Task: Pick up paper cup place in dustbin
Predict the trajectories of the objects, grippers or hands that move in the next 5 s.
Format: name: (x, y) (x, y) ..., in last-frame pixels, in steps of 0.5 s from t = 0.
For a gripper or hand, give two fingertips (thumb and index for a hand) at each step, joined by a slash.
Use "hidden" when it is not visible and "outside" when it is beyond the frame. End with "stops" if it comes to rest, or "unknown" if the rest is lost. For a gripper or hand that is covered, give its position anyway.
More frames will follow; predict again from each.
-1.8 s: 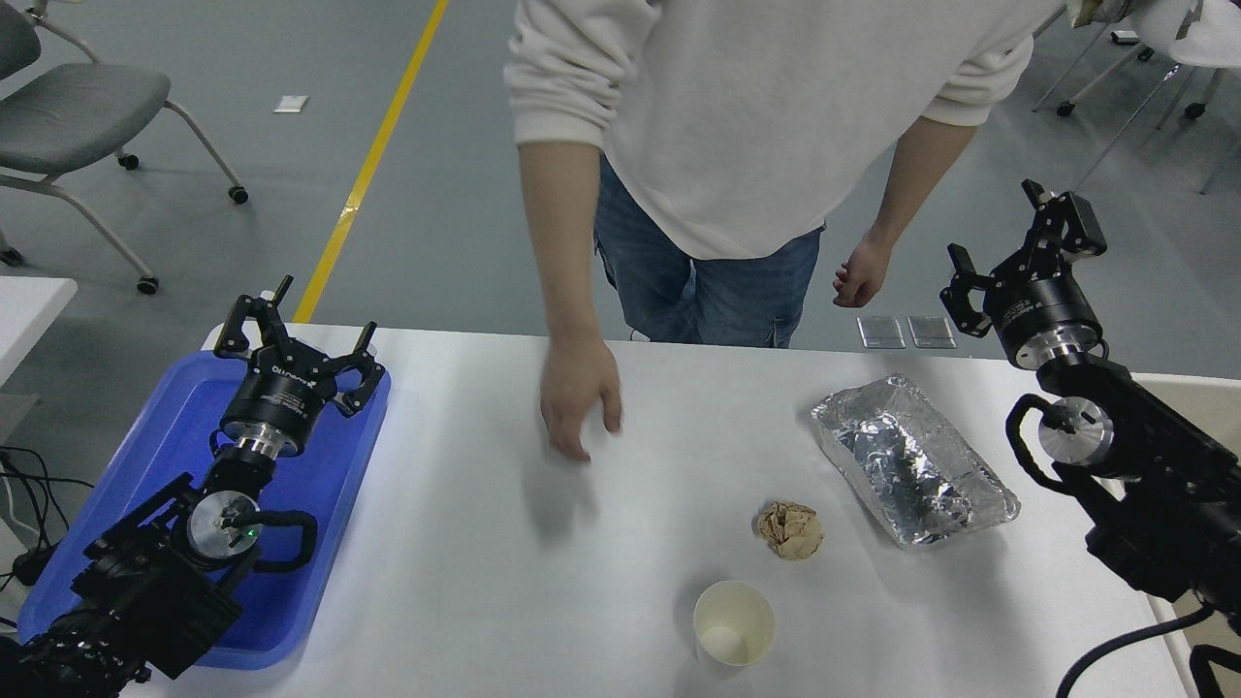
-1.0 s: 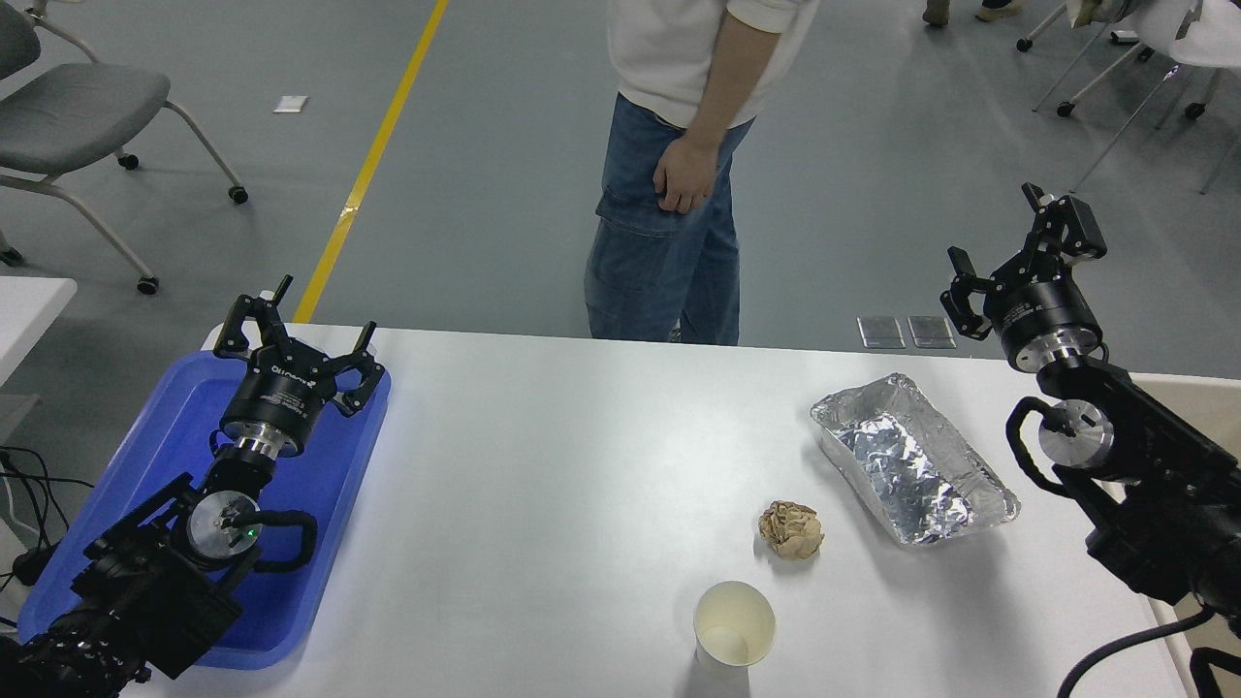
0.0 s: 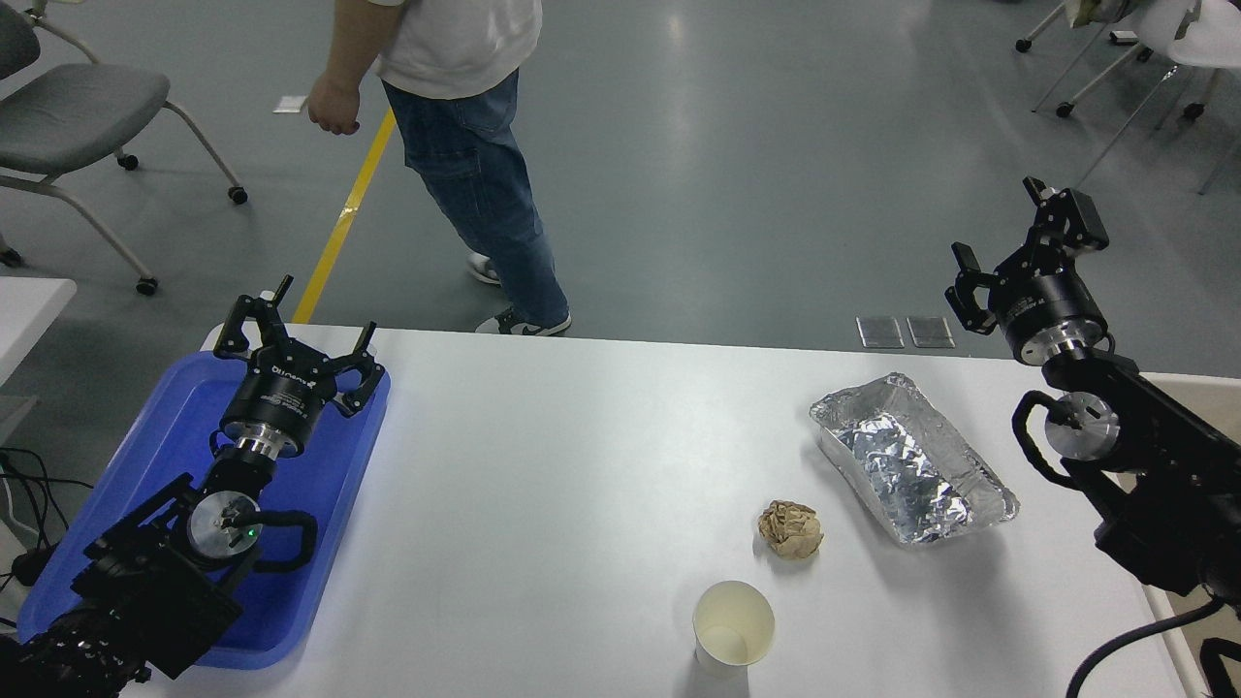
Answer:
white paper cup: (731, 630) (731, 630) (731, 630) (731, 630) (731, 630) (731, 630) (731, 630) (731, 630) (739, 626) (738, 590) (731, 489)
right hand: (306, 112)/(322, 128) (379, 126)/(400, 139) (287, 88)/(308, 105) (312, 149)/(331, 159) (238, 142)/(255, 153) (122, 118)/(140, 131) (18, 83)/(36, 95) (6, 70)/(21, 76) outside outside outside
robot's right gripper: (1022, 182)/(958, 244) (985, 179)/(961, 250) (903, 248)/(944, 297) (833, 345)/(898, 373) (728, 468)/(803, 462) (716, 554)/(790, 536) (733, 606)/(805, 588) (735, 618)/(802, 603) (779, 616)/(779, 616) (771, 600)/(771, 600) (751, 494)/(751, 494)

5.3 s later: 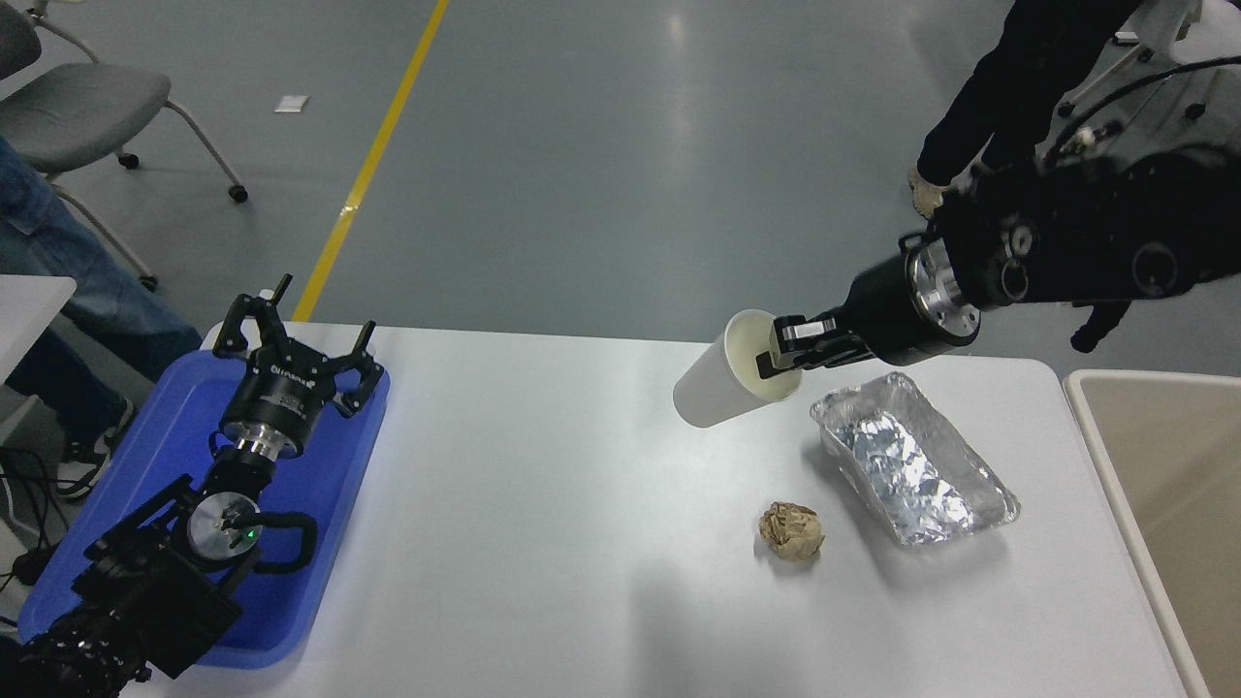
white paper cup: (735, 370) (785, 238) (882, 137) (1048, 153) (1229, 297) hidden (1239, 504) (1235, 518) hidden hidden hidden
robot's right gripper: (767, 374)/(767, 374) (811, 258)/(811, 258) (907, 144)/(907, 144) (1096, 169)/(1096, 169) outside outside outside outside (1208, 390)/outside (1099, 212)/(1168, 258) (956, 104)/(1039, 129)

